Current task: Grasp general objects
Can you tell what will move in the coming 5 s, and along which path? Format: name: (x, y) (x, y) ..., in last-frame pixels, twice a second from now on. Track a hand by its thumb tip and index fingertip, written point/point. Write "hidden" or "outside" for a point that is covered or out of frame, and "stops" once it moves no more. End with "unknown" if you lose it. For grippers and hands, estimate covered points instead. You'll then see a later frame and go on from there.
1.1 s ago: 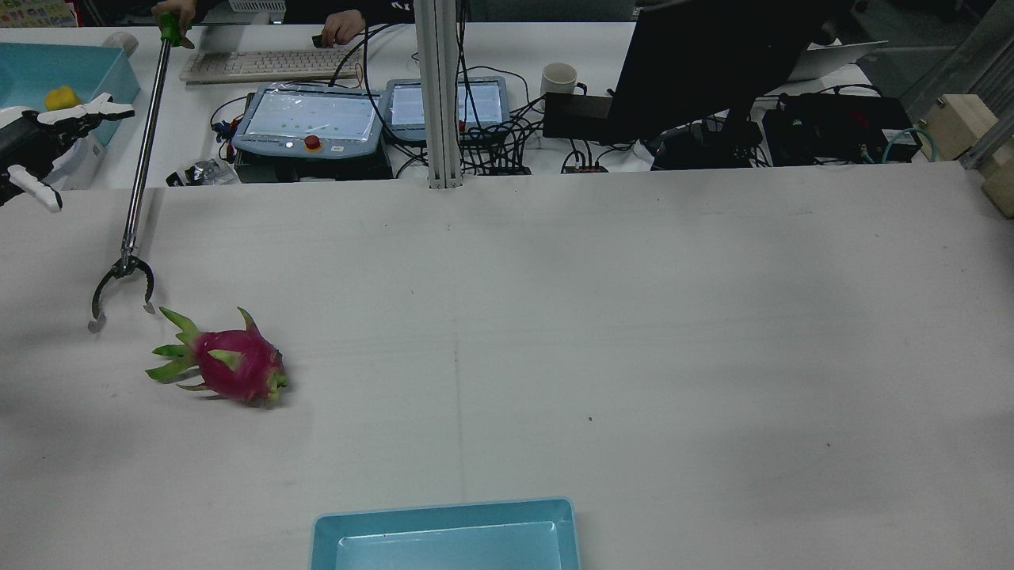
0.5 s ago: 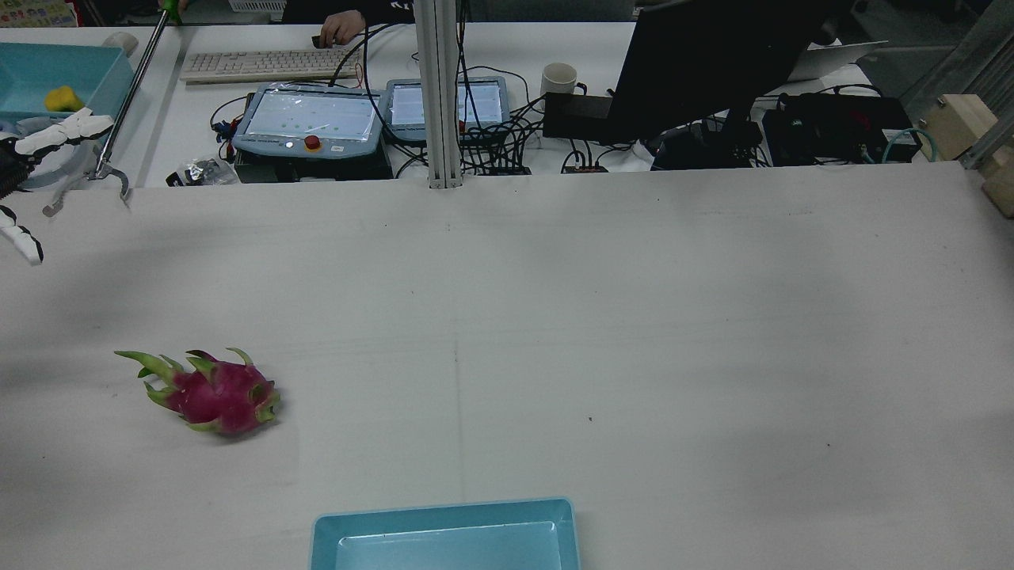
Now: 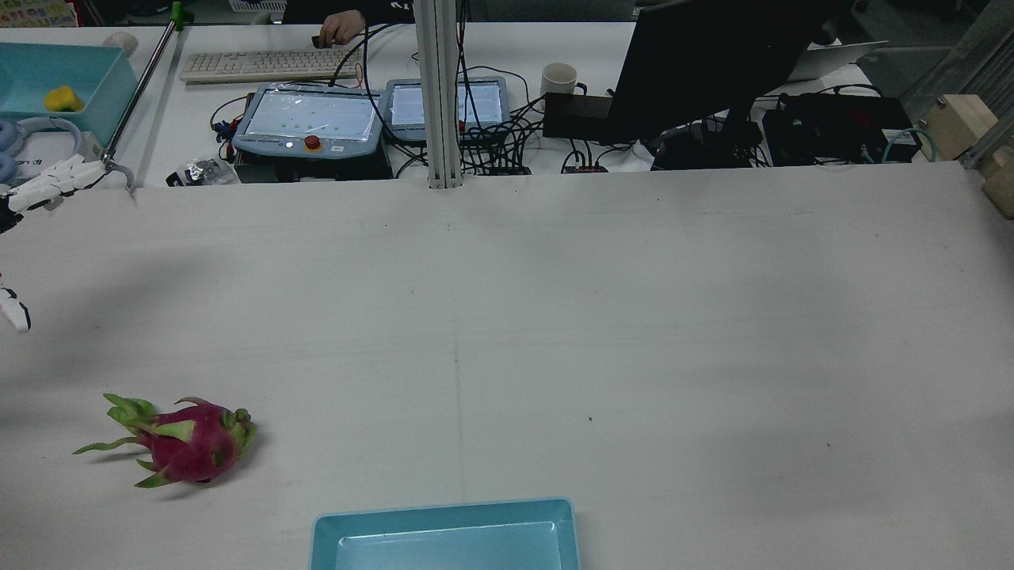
pink dragon fruit: (185, 442) (192, 437) (198, 434) (200, 432) (200, 432) (200, 432) (200, 433) (200, 435) stops
white five-fingered robot hand: (25, 329)/(105, 169) (0, 376)/(70, 224) (0, 420)/(31, 274) (2, 446)/(61, 304) (31, 469)/(118, 328) (93, 479)/(173, 336) (124, 485)/(193, 348) (141, 492)/(193, 371) (158, 498)/(193, 393) (170, 489)/(190, 402) (180, 477)/(187, 408)

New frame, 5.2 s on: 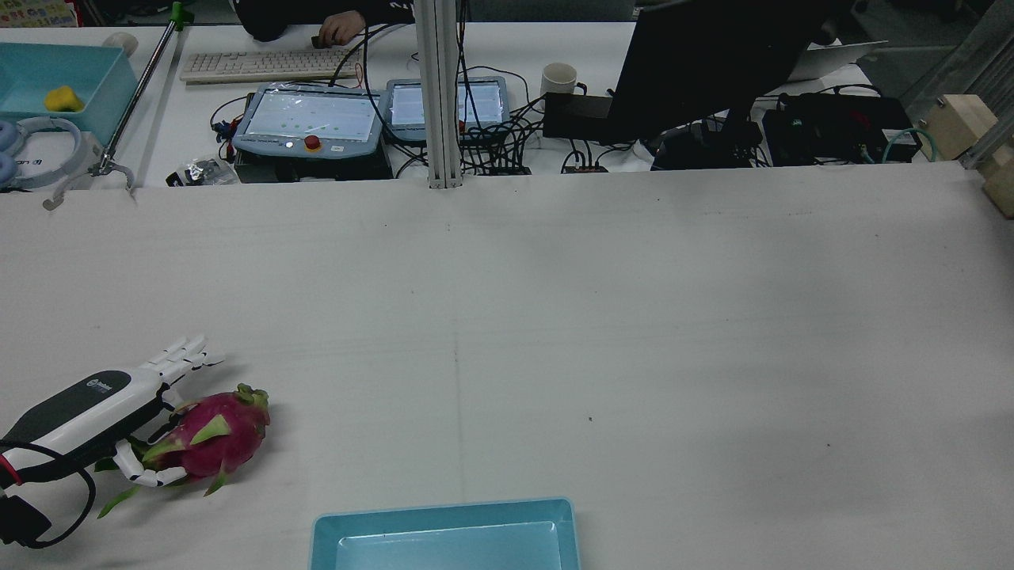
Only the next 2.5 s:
pink dragon fruit: (208, 439) (264, 439) (336, 448) (386, 483) (410, 525) (431, 562)
white five-fingered robot hand: (184, 473)/(185, 410) (235, 472)/(240, 409) (299, 482)/(311, 412) (334, 513)/(359, 441) (339, 544)/(380, 493) (342, 568)/(398, 537)

